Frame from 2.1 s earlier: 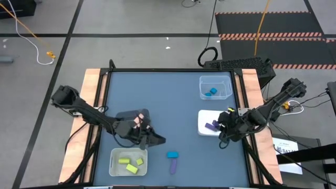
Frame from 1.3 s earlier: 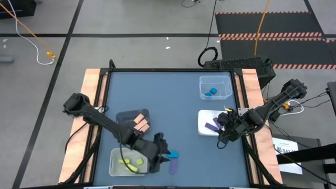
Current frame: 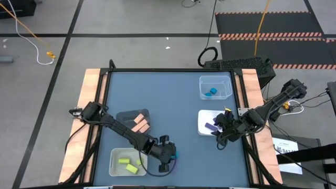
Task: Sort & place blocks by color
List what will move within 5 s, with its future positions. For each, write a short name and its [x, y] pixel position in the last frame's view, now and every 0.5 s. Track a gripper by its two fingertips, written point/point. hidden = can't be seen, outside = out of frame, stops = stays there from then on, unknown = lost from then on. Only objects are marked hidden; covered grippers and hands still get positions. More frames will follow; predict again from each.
teal rectangular block: [173, 154] [173, 154] [173, 154] [173, 154] [176, 149] [183, 119] [184, 105] [185, 90] [188, 91] [191, 92] [189, 86]
robot's left gripper: [174, 154]/[174, 160] [170, 152]/[171, 158] [170, 149]/[170, 160] [172, 150]/[172, 157] [173, 146]/[174, 151] [182, 118]/[185, 122] [185, 93]/[188, 97] [184, 89]/[187, 93] [185, 92]/[188, 96] [189, 91]/[191, 95] [188, 86]/[190, 90]
robot's right gripper: [212, 133]/[214, 125] [204, 138]/[206, 131] [201, 139]/[202, 133] [201, 139]/[202, 133] [201, 139]/[202, 133] [201, 139]/[202, 133] [200, 140]/[200, 133] [195, 126]/[196, 120] [198, 101]/[200, 97] [192, 94]/[195, 93] [189, 87]/[192, 86]

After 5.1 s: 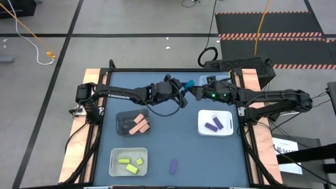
teal rectangular block: [188, 85] [188, 84] [204, 84] [217, 86] [217, 91] [218, 93] stops
robot's left gripper: [187, 84]/[190, 88] [187, 85]/[189, 89] [184, 85]/[189, 93] [182, 110]/[187, 114] [180, 148]/[184, 153] [173, 158]/[179, 162] [172, 159]/[178, 163] [171, 158]/[178, 162] [171, 159]/[177, 164] [170, 158]/[175, 165] [178, 161]/[180, 170]
robot's right gripper: [187, 88]/[191, 87] [186, 85]/[187, 85] [198, 79]/[199, 79] [216, 86]/[218, 85] [216, 91]/[222, 87] [216, 91]/[222, 87] [214, 89]/[220, 85] [210, 84]/[216, 81] stops

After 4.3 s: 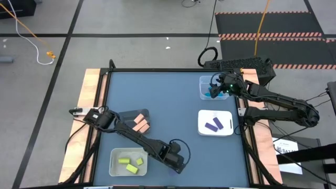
purple rectangular block: hidden hidden hidden hidden [175, 162] [177, 157] hidden [190, 103] [192, 93] [195, 88] [196, 88]
robot's left gripper: [172, 159]/[178, 164] [174, 159]/[176, 167] [177, 167]/[178, 177] [173, 167]/[174, 177] [174, 160]/[176, 169] [179, 158]/[179, 160] [189, 127]/[189, 129] [189, 102]/[190, 104] [191, 94]/[193, 96] [194, 88]/[195, 90] [196, 85]/[198, 87]
robot's right gripper: [210, 83]/[216, 80] [209, 82]/[215, 79] [209, 82]/[215, 79] [209, 82]/[215, 78] [208, 81]/[214, 78] [208, 81]/[214, 77] [208, 81]/[214, 77] [207, 77]/[212, 74] [200, 79]/[202, 76] [199, 84]/[199, 80] [201, 90]/[199, 85]

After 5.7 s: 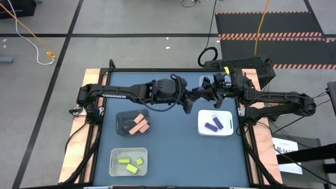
purple rectangular block: [198, 91] [203, 96] [208, 101] [211, 110] [214, 125] [208, 128] [205, 128] stops
robot's left gripper: [198, 93]/[199, 95] [198, 94]/[200, 97] [195, 100]/[199, 106] [175, 108]/[180, 113] [161, 109]/[166, 115] [151, 108]/[156, 114] [127, 98]/[132, 104] [133, 105]/[136, 111] [140, 111]/[142, 116] stops
robot's right gripper: [192, 92]/[192, 91] [195, 93]/[195, 92] [204, 84]/[204, 83] [209, 114]/[209, 114] [210, 124]/[211, 123] [210, 125]/[212, 120] [208, 113]/[210, 107] [202, 107]/[205, 101] [202, 106]/[204, 99] [202, 106]/[204, 99] [205, 106]/[206, 100]

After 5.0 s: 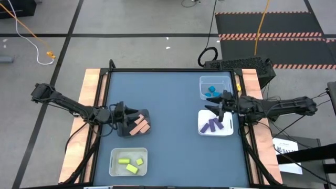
robot's left gripper: [139, 112]/[140, 118] [139, 111]/[140, 118] [139, 111]/[140, 117] [131, 94]/[132, 99] [117, 76]/[120, 79] [105, 69]/[109, 69] stops
robot's right gripper: [205, 106]/[206, 100] [206, 114]/[207, 108] [209, 110]/[209, 104] [212, 99]/[213, 94] [220, 82]/[224, 80] [233, 73]/[238, 73] stops

